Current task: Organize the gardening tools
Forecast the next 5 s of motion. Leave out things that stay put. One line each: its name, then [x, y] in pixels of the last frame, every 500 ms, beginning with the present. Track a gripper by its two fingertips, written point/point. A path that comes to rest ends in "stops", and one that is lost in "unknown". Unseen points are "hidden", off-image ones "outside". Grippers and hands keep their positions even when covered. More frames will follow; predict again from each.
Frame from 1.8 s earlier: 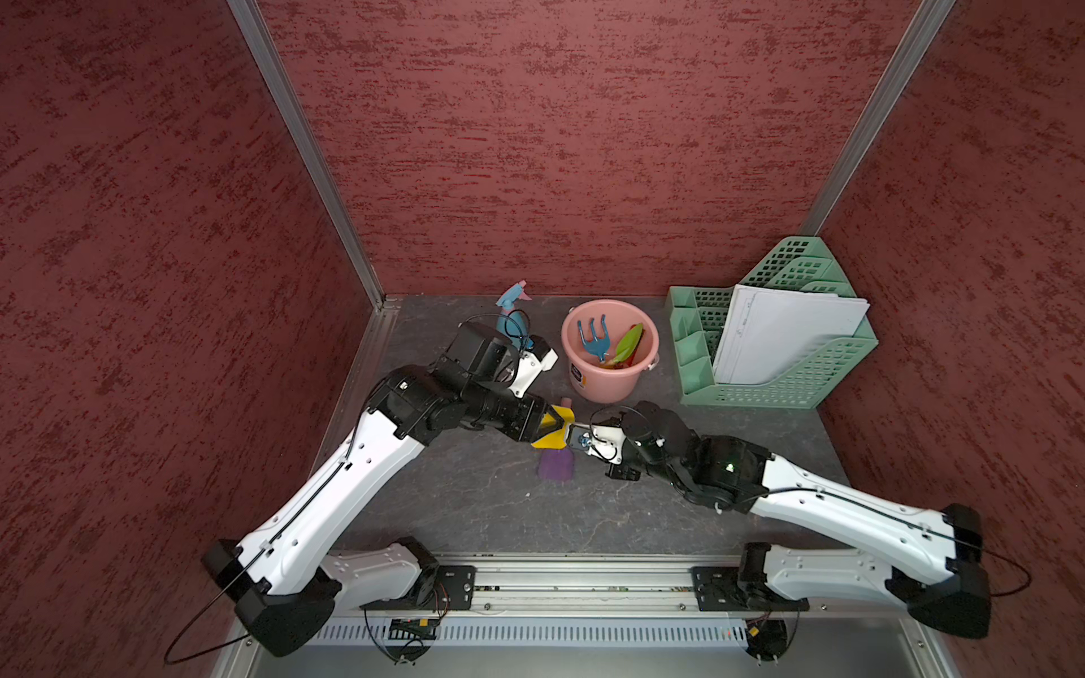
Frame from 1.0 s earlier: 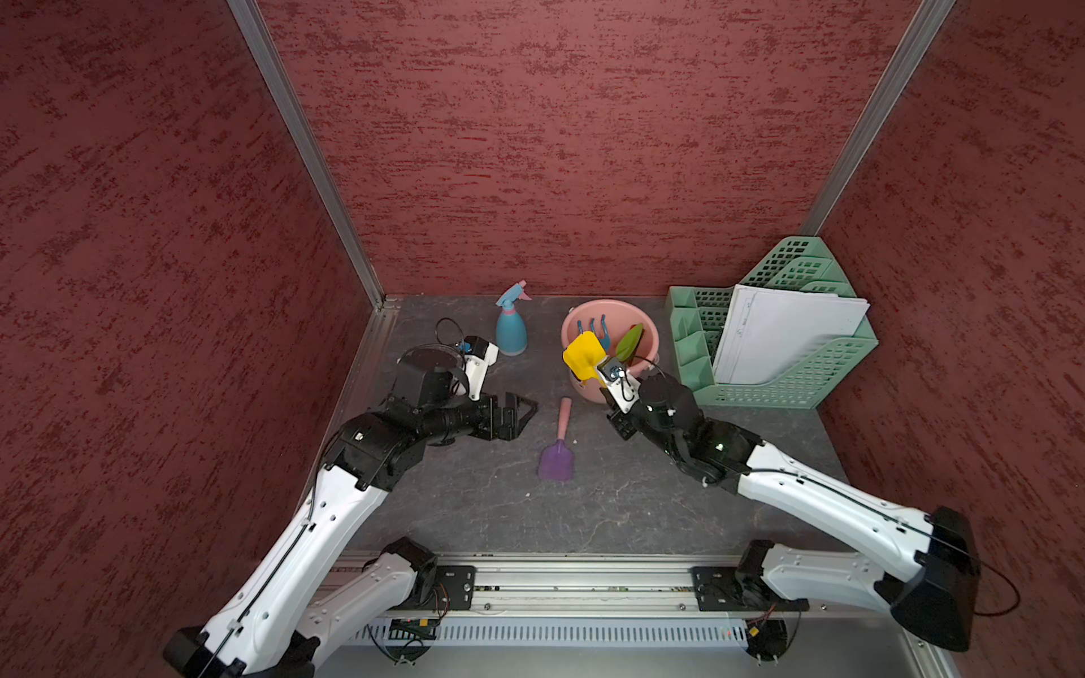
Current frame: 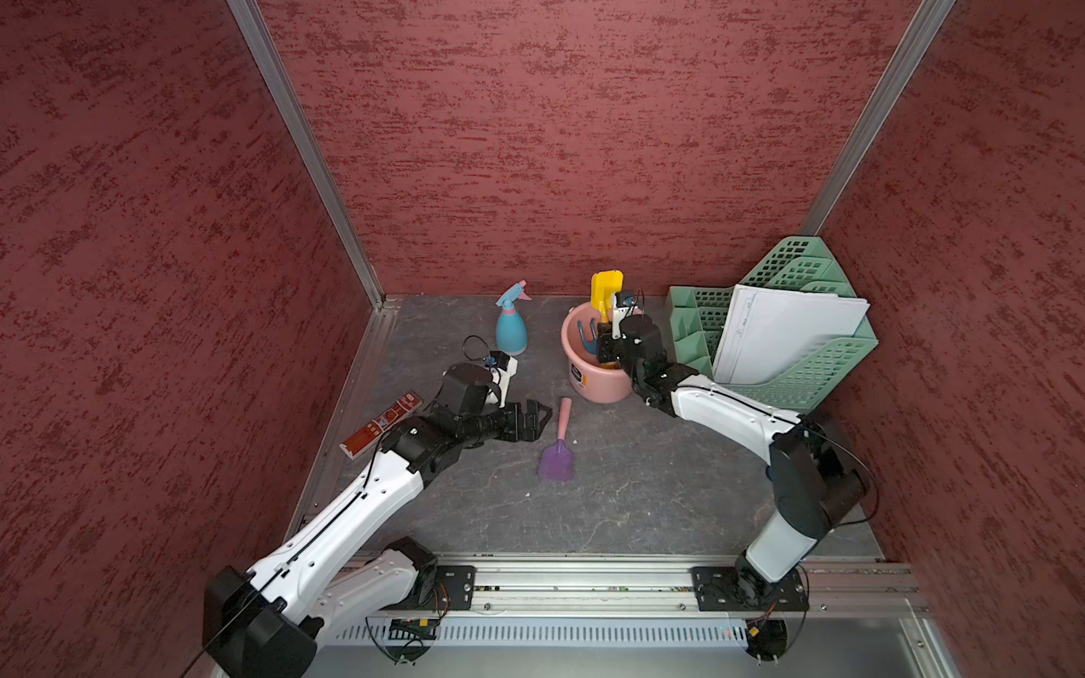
yellow toy shovel: [607, 300] [607, 329] stops
purple shovel with pink handle: [558, 444] [558, 444] [558, 444] [558, 444] [553, 442] [544, 458] [549, 429] [547, 414] [548, 400] stops
robot's left gripper: [513, 409]/[551, 413] [530, 415]/[570, 420] [552, 412]/[584, 417] [552, 417]/[579, 421] [560, 416]/[564, 417] [544, 427]/[553, 427] [536, 388]/[545, 384] [523, 382]/[531, 375] [519, 371]/[525, 364] stops
robot's right gripper: [603, 324]/[612, 323] [601, 322]/[625, 320] [642, 323]/[676, 326] [667, 358]/[704, 362] [667, 362]/[703, 366] [655, 380]/[688, 381] [604, 425]/[630, 415] [575, 430]/[598, 413] [560, 425]/[582, 409] [560, 408]/[571, 401] [565, 400]/[567, 398]

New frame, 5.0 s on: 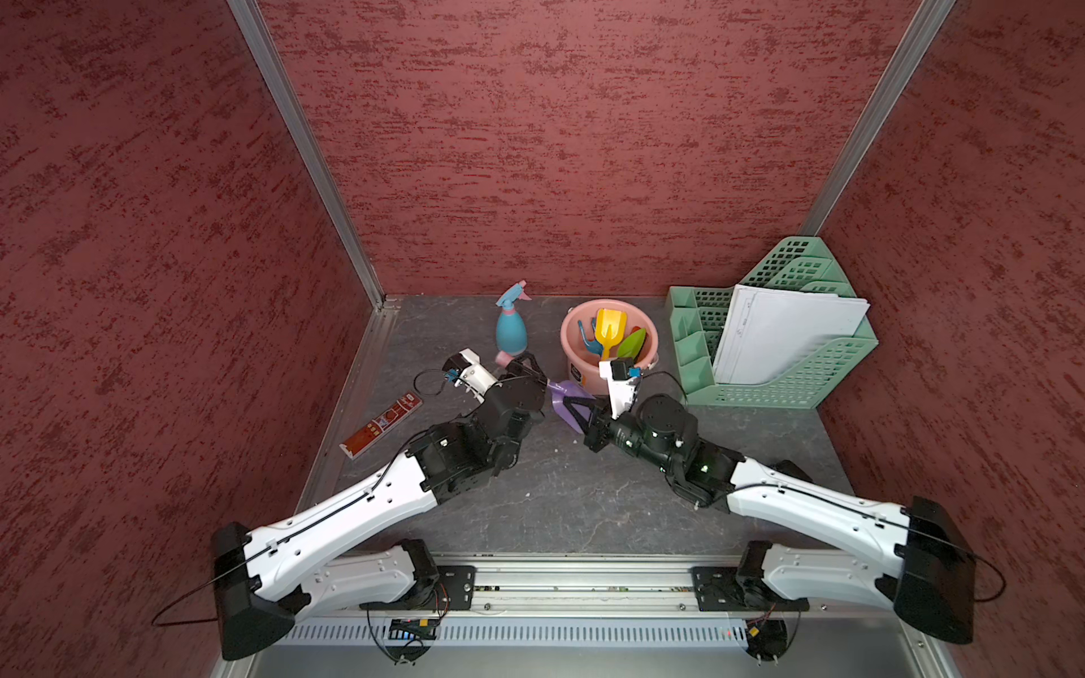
purple shovel with pink handle: [549, 392] [578, 386] [595, 422] [595, 426] [595, 420] [587, 384] [584, 356] [583, 349] [588, 342] [624, 314] [616, 310]
robot's left gripper: [516, 374]/[531, 355] [505, 366]/[556, 378] [545, 394]/[570, 432] [573, 417]/[583, 438] [581, 426]/[585, 437] [566, 391]/[572, 399] [595, 375]/[599, 383] [596, 373]/[599, 380] [579, 358]/[597, 394] [547, 380]/[575, 409] [531, 394]/[563, 416]
robot's right gripper: [566, 399]/[568, 398] [600, 394]/[603, 392] [613, 422]/[616, 419] [611, 431]/[614, 428] [600, 439]/[622, 412] [600, 464]/[622, 435] [565, 439]/[580, 411] [570, 417]/[574, 410] [577, 409]/[584, 401] [616, 367]/[625, 363] [608, 349]/[618, 346]

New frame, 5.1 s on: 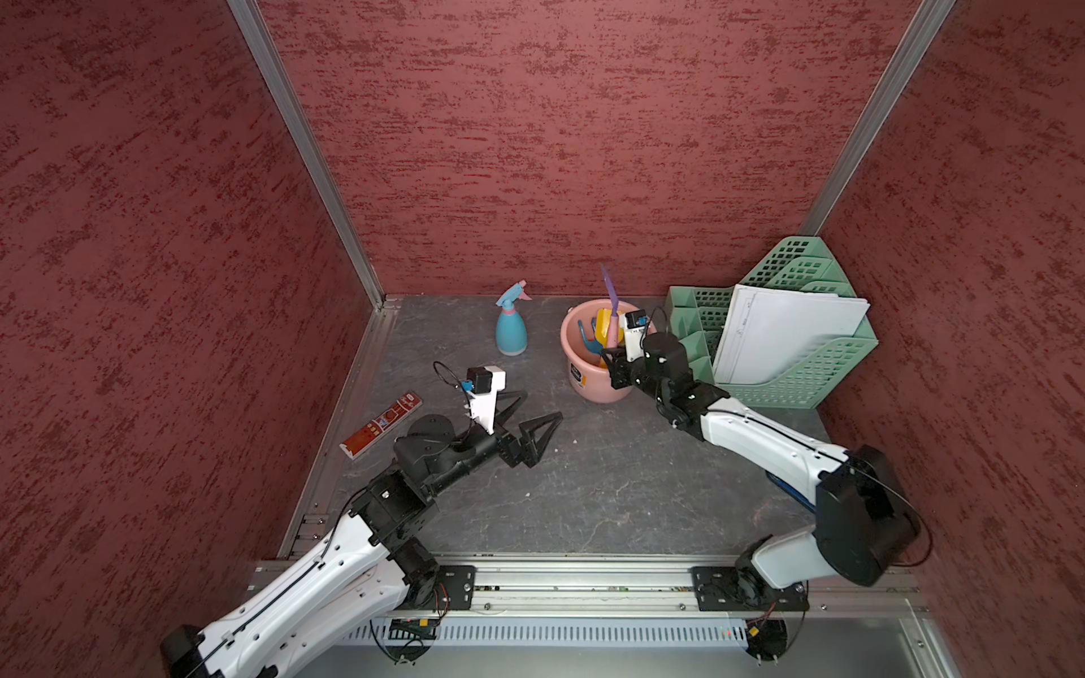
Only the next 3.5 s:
purple shovel with pink handle: [612, 310] [605, 304] [607, 332] stops
robot's left gripper: [528, 394]/[561, 416] [527, 396]/[560, 416] [512, 396]/[550, 410] [439, 403]/[486, 401] [397, 401]/[442, 389] [399, 401]/[440, 388] [412, 389]/[452, 382] [424, 381]/[464, 378]
robot's right gripper: [605, 350]/[615, 348] [597, 339]/[611, 337] [596, 328]/[626, 322] [634, 381]/[674, 370] [659, 389]/[703, 380] [683, 387]/[727, 384] [696, 382]/[739, 385] [697, 380]/[740, 384]

